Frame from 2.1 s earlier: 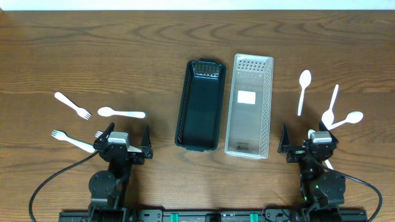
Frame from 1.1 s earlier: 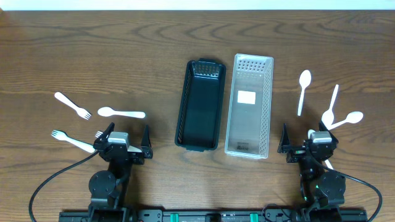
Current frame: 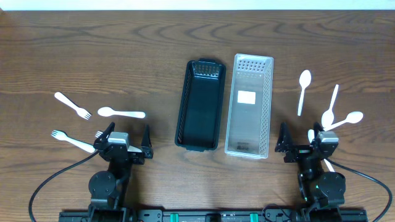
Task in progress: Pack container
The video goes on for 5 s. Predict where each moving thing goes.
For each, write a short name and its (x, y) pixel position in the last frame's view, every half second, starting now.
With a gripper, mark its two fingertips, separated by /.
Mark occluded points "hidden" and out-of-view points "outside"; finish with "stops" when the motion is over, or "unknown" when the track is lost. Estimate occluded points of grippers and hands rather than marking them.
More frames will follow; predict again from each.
clear perforated basket: (249, 106) (249, 106) (249, 106) (249, 106) (244, 106) (239, 106) stops
white plastic spoon: (303, 91) (303, 91) (303, 91) (303, 91) (303, 91) (303, 91) (303, 91) (303, 91) (304, 91) (289, 94) (264, 100)
robot's left gripper: (114, 124)/(147, 127) (109, 113)/(144, 116) (119, 100)/(151, 99) (136, 107)/(145, 107) (136, 107)/(145, 107) (132, 107)/(150, 107) (121, 100)/(148, 99) (118, 102)/(147, 101) stops
robot's right gripper: (284, 124)/(314, 123) (291, 100)/(325, 101) (286, 69)/(304, 70) (279, 84)/(284, 84) (262, 91)/(268, 91) (256, 91)/(267, 90) (288, 53)/(313, 56) (302, 75)/(324, 80) (298, 88)/(313, 92) (304, 92)/(304, 92) (278, 45)/(278, 45)

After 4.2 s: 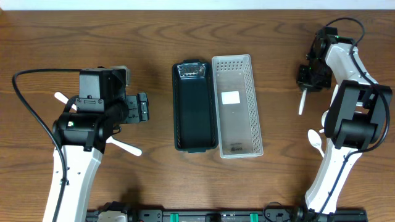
white plastic spoon: (305, 91) (280, 96) (256, 102) (231, 107) stops
white plastic spoon: (330, 108) (330, 108) (330, 108) (330, 108) hidden (330, 108) (330, 108) (331, 107) (329, 109) (316, 108) (265, 98)
robot's right gripper: (303, 90)/(308, 91) (300, 88)/(301, 88) (251, 55)/(251, 55) (226, 98)/(235, 97) (285, 43)/(307, 48) (340, 83)/(359, 96) (320, 108)/(338, 119) (320, 105)/(336, 115) (325, 108)/(330, 111) (323, 109)/(323, 109) (267, 65)/(267, 65)

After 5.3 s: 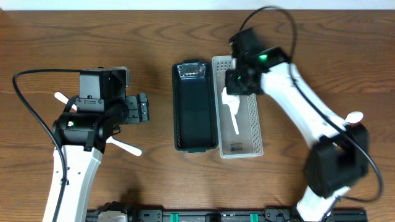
white plastic spoon: (235, 92) (234, 99) (232, 105) (232, 108) stops
white plastic spoon: (344, 121) (344, 121) (344, 121) (344, 121) (344, 121) (318, 111) (286, 97) (254, 84) (244, 104) (243, 110) (243, 110)
robot's right gripper: (236, 88)/(236, 88) (229, 91)/(237, 91) (341, 61)/(352, 75) (353, 109)/(361, 125) (343, 115)/(352, 129) (343, 121)/(344, 122) (324, 103)/(324, 104) (261, 70)/(261, 70) (237, 101)/(242, 101) (260, 88)/(277, 85) (299, 133)/(321, 134)

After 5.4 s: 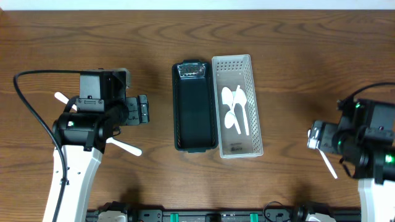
white plastic spoon: (322, 152) (322, 152) (322, 152) (321, 151) (319, 148) (321, 134) (295, 87) (271, 96) (247, 105) (237, 109) (237, 109)
robot's left gripper: (118, 104)/(147, 104) (118, 104)/(147, 104) (118, 104)/(147, 104) (118, 105)/(147, 104) (118, 104)/(147, 104) (118, 105)/(147, 104) (116, 105)/(149, 104) (116, 105)/(149, 105) (109, 110)/(143, 107) (42, 131)/(68, 103) (37, 150)/(53, 121)
robot's right gripper: (311, 130)/(344, 138) (312, 134)/(342, 139) (308, 144)/(334, 145) (308, 148)/(327, 149) (315, 144)/(321, 144) (320, 132)/(320, 132) (268, 66)/(268, 66) (236, 97)/(237, 97) (229, 99)/(240, 98) (244, 53)/(266, 51) (272, 58)/(294, 57)

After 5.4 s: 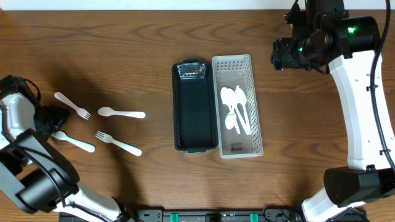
pale mint plastic fork: (73, 141) (73, 141) (74, 140) (75, 140) (88, 134) (144, 93) (171, 102) (188, 110) (189, 113) stops
robot's left gripper: (46, 149)/(63, 124) (52, 143)/(70, 120) (58, 141)/(71, 123) (62, 135)/(67, 129) (65, 131)/(68, 129) (131, 75)/(135, 74) (182, 80)/(186, 80) (181, 90)/(197, 91) (146, 47)/(177, 51) (41, 81)/(66, 60) (64, 109)/(82, 88)
robot's right gripper: (272, 59)/(294, 58) (273, 61)/(294, 60) (274, 63)/(293, 62) (274, 64)/(293, 63) (284, 56)/(302, 56) (331, 54)/(349, 59) (337, 60)/(355, 64) (337, 60)/(355, 65) (337, 60)/(355, 65) (336, 62)/(355, 67) (336, 64)/(354, 69)

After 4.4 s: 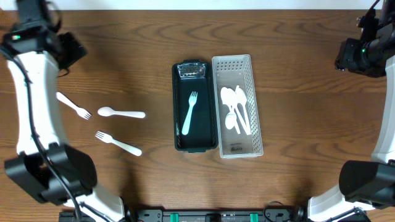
white plastic fork: (73, 105) (73, 105) (73, 105) (73, 105) (75, 102) (77, 99) (141, 87) (196, 90) (201, 105) (203, 105) (204, 104)
robot's left gripper: (46, 71)/(74, 52) (58, 105)/(76, 83) (68, 112)/(85, 91) (71, 116)/(87, 98) (76, 109)/(81, 104) (79, 107)/(81, 106) (141, 66)/(143, 65) (197, 92)/(199, 92) (191, 103)/(201, 104) (158, 67)/(179, 68) (94, 85)/(106, 64)

